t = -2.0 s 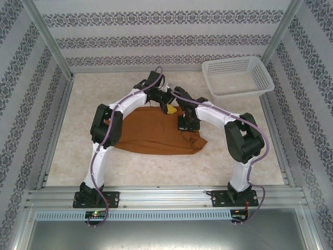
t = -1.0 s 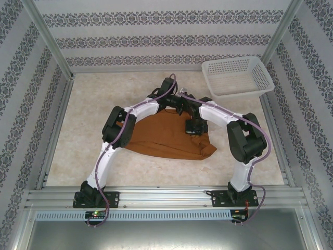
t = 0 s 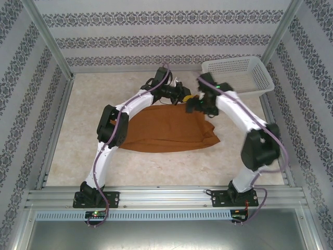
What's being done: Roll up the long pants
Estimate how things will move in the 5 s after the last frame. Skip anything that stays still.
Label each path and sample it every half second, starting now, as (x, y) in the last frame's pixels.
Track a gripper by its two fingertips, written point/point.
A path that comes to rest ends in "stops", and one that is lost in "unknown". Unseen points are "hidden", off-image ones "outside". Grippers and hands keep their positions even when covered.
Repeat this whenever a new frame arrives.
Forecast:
brown long pants: (163, 128) (164, 128) (163, 127) (160, 125) (156, 129) (156, 129) (156, 129) (156, 129) (156, 129) (155, 129) (153, 129)
robot's left gripper: (192, 97)/(192, 96) (191, 103)/(192, 102) (193, 106)/(194, 105) (193, 106)/(194, 105) (186, 112)/(193, 103) (186, 99)/(194, 87) (182, 109)/(193, 99) (182, 119)/(194, 110) (189, 115)/(200, 106) (199, 117)/(200, 116) (193, 115)/(194, 115)
robot's right gripper: (190, 111)/(208, 113) (210, 135)/(226, 142) (207, 136)/(210, 138) (204, 120)/(205, 121) (192, 136)/(193, 136) (193, 138)/(194, 137) (193, 138)/(194, 137) (193, 138)/(194, 137) (192, 138)/(194, 137) (193, 138)/(194, 137) (198, 120)/(216, 121)

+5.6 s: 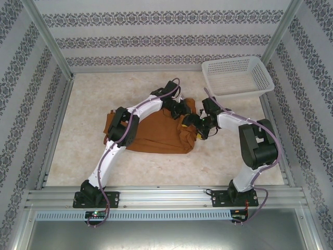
brown long pants: (151, 129) (146, 127) (140, 126) (135, 124) (150, 128) (167, 132) (171, 134) (171, 135) stops
robot's left gripper: (190, 116)/(191, 116) (188, 114)/(188, 113) (187, 112)/(188, 112) (182, 109)/(182, 109) (176, 102)/(187, 91) (178, 102)/(188, 89) (193, 110)/(203, 97) (202, 117)/(202, 117) (201, 122)/(201, 122) stops
robot's right gripper: (184, 126)/(195, 135) (182, 122)/(191, 134) (182, 125)/(193, 136) (168, 130)/(173, 133) (194, 135)/(195, 135) (209, 132)/(210, 131) (205, 137)/(207, 136) (206, 140)/(207, 138) (206, 119)/(224, 121) (203, 139)/(213, 151) (201, 131)/(210, 144)

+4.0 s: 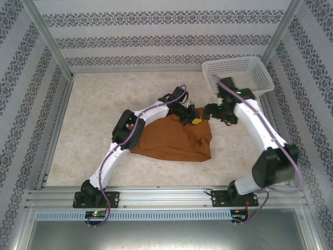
brown long pants: (170, 137) (170, 137) (170, 137) (170, 137) (168, 136) (170, 137) (174, 140) (179, 143) (181, 144) (181, 144) (177, 142)
robot's left gripper: (201, 122)/(201, 122) (200, 122)/(200, 122) (200, 122)/(200, 122) (200, 121)/(200, 121) (200, 121)/(200, 121) (197, 119)/(207, 108) (195, 120)/(206, 108) (194, 121)/(205, 110) (197, 119)/(198, 118) stops
robot's right gripper: (207, 118)/(225, 121) (203, 139)/(213, 150) (201, 131)/(210, 144) (203, 134)/(211, 147) (198, 138)/(201, 142) (210, 128)/(211, 128) (209, 125)/(211, 125) (195, 137)/(196, 136) (189, 139)/(203, 133) (199, 127)/(212, 135) (192, 132)/(200, 142)

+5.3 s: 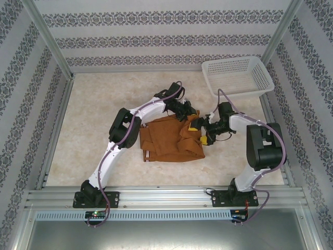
brown long pants: (173, 139) (168, 137) (178, 138) (183, 140) (181, 141) (180, 142) (180, 142) (176, 139) (171, 136) (188, 130) (185, 135)
robot's left gripper: (196, 118)/(197, 118) (194, 118)/(195, 118) (185, 119)/(196, 107) (185, 117)/(196, 105) (184, 119)/(194, 108) (187, 115)/(189, 114) (187, 115)/(189, 114) (187, 115)/(188, 113) (182, 115)/(189, 107) (171, 98)/(182, 86) (169, 108)/(180, 95)
robot's right gripper: (189, 130)/(196, 140) (184, 137)/(188, 140) (198, 133)/(198, 133) (201, 129)/(202, 128) (190, 136)/(191, 136) (187, 122)/(206, 119) (193, 125)/(204, 136) (185, 126)/(194, 137) (184, 133)/(185, 134) (197, 124)/(200, 124) (191, 132)/(193, 130)

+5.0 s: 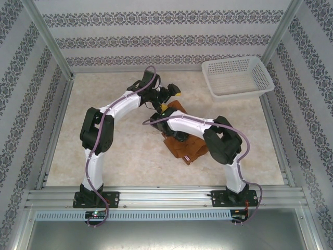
brown long pants: (185, 135) (184, 139) (182, 142) (182, 146) (182, 151) (183, 156) (184, 156) (184, 156) (183, 157) (180, 160) (175, 162)
robot's left gripper: (169, 108)/(180, 95) (170, 106)/(180, 93) (187, 109)/(187, 109) (194, 130)/(194, 130) (192, 131)/(192, 131) (197, 122)/(197, 122) (194, 120)/(194, 120) (185, 115)/(185, 115) (177, 112)/(177, 112) stops
robot's right gripper: (191, 132)/(193, 130) (189, 138)/(190, 135) (185, 144)/(187, 142) (184, 145)/(186, 142) (178, 154)/(187, 143) (178, 132)/(193, 127) (201, 117)/(215, 120) (196, 127)/(206, 134) (186, 135)/(196, 142) (178, 150)/(190, 153) (175, 169)/(182, 167)

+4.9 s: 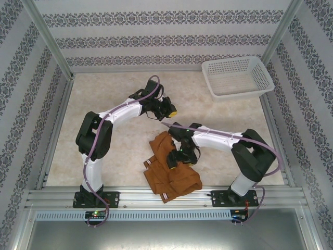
brown long pants: (173, 170) (185, 131) (198, 93) (213, 59) (219, 59) (218, 68) (226, 46) (231, 52) (235, 58) (238, 61) (238, 61)
white plastic basket: (238, 78) (238, 78) (238, 78) (245, 73) (245, 73) (239, 75) stops
robot's left gripper: (176, 113)/(176, 113) (159, 99)/(160, 99) (151, 96)/(151, 96) (146, 96)/(146, 96) (147, 88)/(147, 88) (148, 90)/(148, 90) (148, 90)/(148, 90) (147, 92)/(147, 91) (145, 93)/(145, 93) (144, 98)/(148, 89) (140, 94)/(149, 80)
robot's right gripper: (172, 168)/(186, 166) (186, 154)/(189, 152) (206, 94)/(208, 92) (219, 55)/(222, 52) (230, 49)/(233, 47) (224, 69)/(228, 68) (239, 43)/(243, 42) (240, 57)/(243, 56) (243, 62)/(245, 61) (237, 74)/(252, 71) (233, 54)/(254, 57)

